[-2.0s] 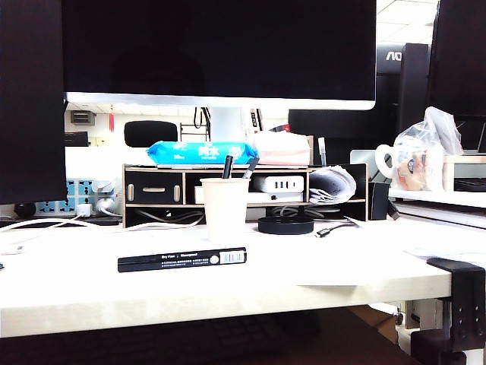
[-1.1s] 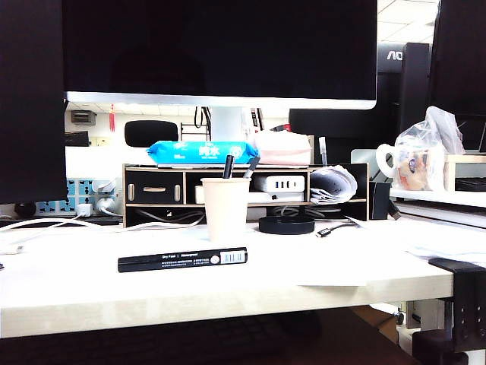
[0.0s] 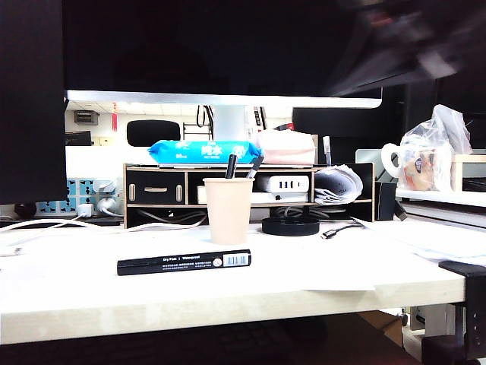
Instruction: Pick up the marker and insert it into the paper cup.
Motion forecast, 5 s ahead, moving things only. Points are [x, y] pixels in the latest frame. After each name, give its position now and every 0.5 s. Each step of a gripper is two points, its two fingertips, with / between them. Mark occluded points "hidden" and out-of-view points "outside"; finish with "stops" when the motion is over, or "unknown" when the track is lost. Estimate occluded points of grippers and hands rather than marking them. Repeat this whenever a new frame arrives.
robot's left gripper: outside outside [61, 129]/[61, 129] [74, 145]/[74, 145] [75, 144]/[75, 144] [76, 143]/[76, 143] [76, 143]/[76, 143] [78, 140]/[78, 140] [79, 140]/[79, 140] [77, 140]/[77, 140] [69, 145]/[69, 145]
robot's right gripper: [329, 92]/[330, 92] [287, 113]/[288, 114] [262, 146]/[263, 147] [229, 192]/[231, 192] [218, 186]/[225, 185] [201, 222]/[207, 214] [220, 236]/[228, 221] [206, 229]/[215, 217] [196, 230]/[207, 219] [104, 228]/[121, 215] [99, 251]/[116, 236]

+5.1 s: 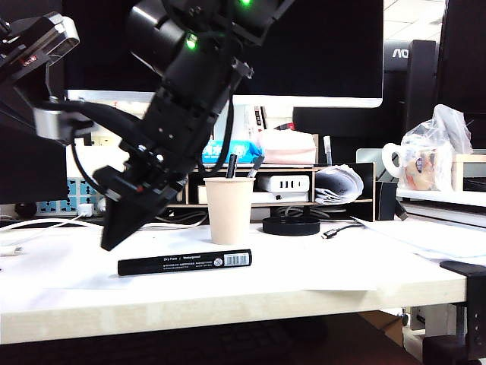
black permanent marker: [185, 262] [185, 262] [185, 262] [185, 265] [185, 267] [202, 240] [213, 196] [208, 135] [220, 97] [220, 92] [221, 119]
robot's left gripper: [69, 145]/[69, 145] [68, 144]/[68, 144] [68, 144]/[68, 144] [68, 144]/[68, 144] [68, 144]/[68, 144] [68, 144]/[68, 144] [69, 144]/[69, 144] [69, 143]/[69, 143] [83, 132]/[83, 132] [95, 118]/[95, 118] [95, 117]/[95, 117]
robot's right gripper: [101, 250]/[118, 235] [115, 266]/[128, 253] [115, 275]/[127, 261] [120, 277]/[130, 266] [122, 275]/[128, 269] [145, 262]/[151, 256] [165, 180]/[171, 178] [166, 109]/[172, 110] [196, 55]/[201, 58] [204, 57]/[208, 61] [208, 84]/[212, 87]

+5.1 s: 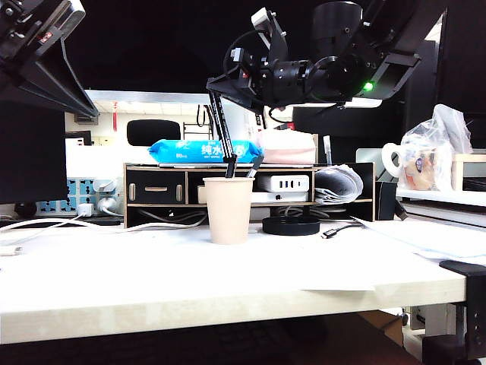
black permanent marker: [221, 122] [221, 132] [221, 142] [219, 154] [219, 161] [218, 169] [218, 174] [218, 175] [218, 178] [217, 184] [213, 188]
robot's left gripper: [96, 117]/[96, 117] [97, 115]/[97, 115] [97, 114]/[97, 114] [97, 114]/[97, 114] [101, 109]/[101, 109] [129, 73]/[129, 73] [140, 69]/[140, 69] stops
robot's right gripper: [208, 84]/[212, 88] [207, 95]/[211, 99] [206, 105]/[209, 108] [204, 117]/[207, 120] [203, 129]/[207, 132] [203, 133]/[206, 136] [202, 140]/[206, 143] [203, 138]/[206, 140] [203, 137]/[207, 141] [202, 137]/[208, 141] [202, 115]/[202, 115]

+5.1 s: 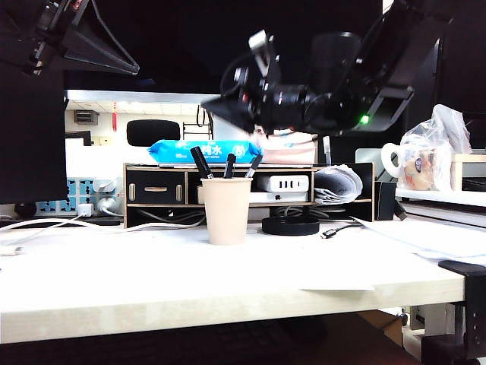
robot's left gripper: [138, 72]/[138, 72] [118, 25]/[118, 25] outside outside outside outside outside outside outside outside outside
robot's right gripper: [203, 103]/[203, 104] [217, 43]/[217, 43] [276, 33]/[277, 33] outside outside [445, 65]/[446, 65] [444, 68]/[446, 68] stops

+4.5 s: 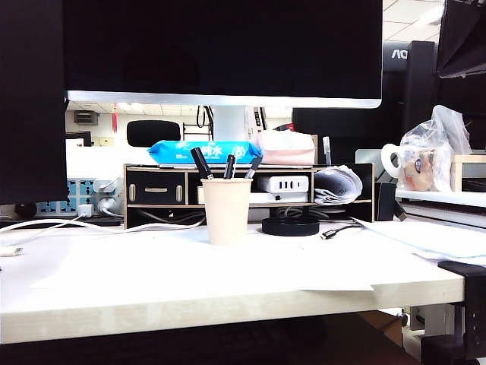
robot's right gripper: [444, 69]/[446, 69] [444, 69]/[446, 69] [444, 69]/[446, 69] [444, 69]/[446, 69] [456, 58]/[457, 58] outside outside outside outside outside outside

